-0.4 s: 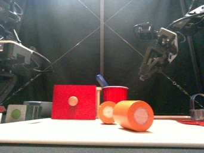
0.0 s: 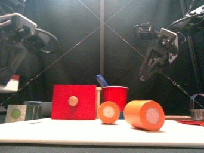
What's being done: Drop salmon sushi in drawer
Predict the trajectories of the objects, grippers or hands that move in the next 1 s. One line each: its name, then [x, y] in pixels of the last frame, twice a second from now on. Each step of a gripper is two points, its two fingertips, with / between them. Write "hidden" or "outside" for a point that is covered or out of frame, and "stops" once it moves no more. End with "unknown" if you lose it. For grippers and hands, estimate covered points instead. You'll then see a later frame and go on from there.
salmon sushi toy: [7, 84] [47, 66] [69, 77]
large orange toy carrot piece: [144, 115] [136, 116] [135, 116]
robot's left gripper: outside/[8, 75] [46, 65]/[49, 61] [69, 74]/[69, 70]

